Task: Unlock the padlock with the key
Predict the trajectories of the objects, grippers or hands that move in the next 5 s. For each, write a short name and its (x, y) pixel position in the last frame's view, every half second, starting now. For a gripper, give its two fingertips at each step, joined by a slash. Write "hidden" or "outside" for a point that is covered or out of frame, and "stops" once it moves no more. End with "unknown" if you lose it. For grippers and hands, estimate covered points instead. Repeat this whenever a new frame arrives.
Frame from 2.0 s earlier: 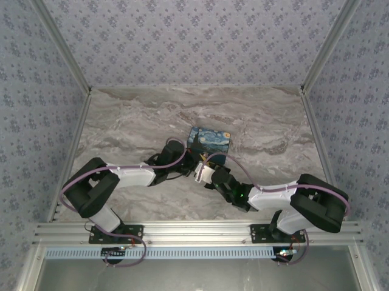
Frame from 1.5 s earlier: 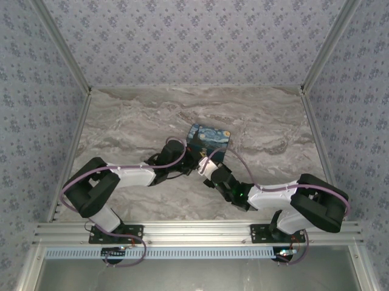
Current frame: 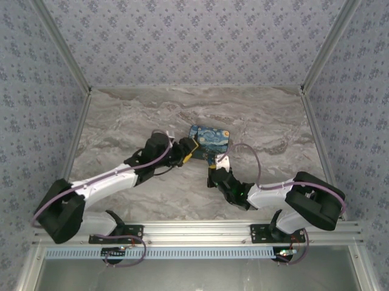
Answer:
Starry Night tin box: (208, 143) (208, 143) (208, 143) (208, 143) (208, 143) (208, 143) (208, 143) (205, 143) (201, 143) (198, 144) (196, 144)
robot's left gripper: (191, 154)/(197, 145) (178, 125)/(185, 116) (162, 118)/(176, 113) (168, 125)/(184, 124) (179, 130)/(195, 129) (184, 131)/(197, 130) (182, 132)/(194, 131) (174, 139)/(186, 137) (169, 147)/(181, 145) (162, 148)/(177, 145) (181, 138)/(196, 139)

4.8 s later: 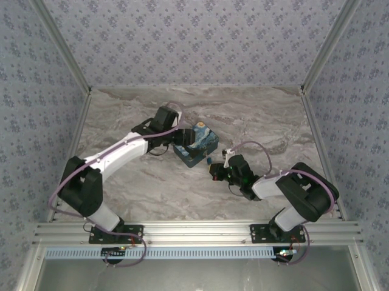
small metal key: (211, 165) (211, 165) (212, 164) (208, 164) (203, 164) (202, 164) (202, 164) (202, 164) (200, 164) stops
robot's right gripper: (210, 166)/(210, 166) (210, 166)/(210, 166) (212, 164)/(212, 165) (212, 163)/(215, 165) (212, 157)/(221, 160) (205, 151)/(214, 154) (200, 152)/(206, 154) stops

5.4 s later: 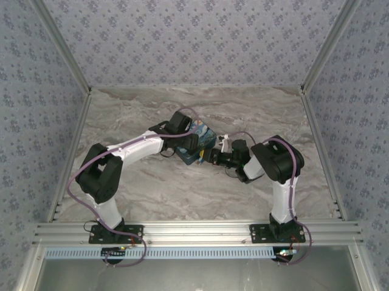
small blue padlock: (201, 158) (202, 159) (201, 159) (201, 159) (201, 158) (205, 156) (209, 153) (217, 150) (228, 160) (234, 178) (230, 187)
small metal key: (199, 163) (201, 164) (199, 164) (198, 164) (199, 164) (202, 161) (206, 159) (215, 156) (226, 166) (232, 184) (229, 194)
robot's left gripper: (178, 138)/(193, 141) (178, 139)/(193, 141) (178, 139)/(193, 141) (178, 139)/(193, 141) (178, 138)/(193, 141) (178, 138)/(193, 141) (178, 138)/(194, 141) (174, 136)/(193, 137) (156, 139)/(175, 138) (145, 148)/(164, 146) (142, 150)/(161, 148)
robot's right gripper: (200, 153)/(203, 154) (201, 154)/(203, 155) (201, 155)/(204, 156) (201, 156)/(203, 156) (203, 155)/(203, 155) (207, 153)/(208, 153) (211, 149)/(211, 149) (219, 148)/(219, 148) (232, 157)/(233, 157) (237, 177)/(237, 177) (231, 187)/(232, 187)

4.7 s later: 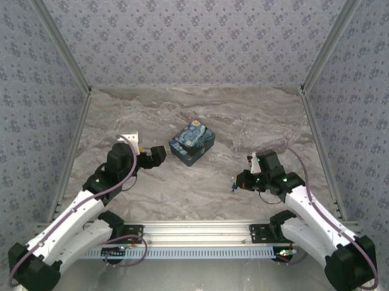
small blue padlock: (235, 185) (227, 189) (223, 188) stops
small metal key: (233, 191) (226, 195) (222, 194) stops
robot's left gripper: (143, 149)/(163, 147) (142, 152)/(161, 150) (144, 154)/(163, 152) (145, 155)/(164, 153) (143, 152)/(163, 151) (133, 143)/(155, 142) (123, 139)/(146, 137) (125, 141)/(148, 141) (129, 141)/(152, 145) (119, 143)/(142, 144) (106, 149)/(129, 147)
robot's right gripper: (236, 181)/(236, 182) (228, 186)/(229, 186) (222, 184)/(222, 184) (220, 184)/(221, 184) (221, 172)/(227, 172) (234, 156)/(246, 157) (252, 143)/(271, 148) (264, 150)/(286, 154) (265, 149)/(286, 152) (261, 144)/(281, 145) (259, 137)/(280, 138)

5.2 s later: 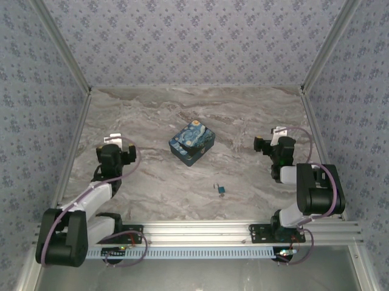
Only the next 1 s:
robot's left gripper: (106, 147)/(129, 145) (113, 143)/(135, 143) (109, 136)/(130, 134)

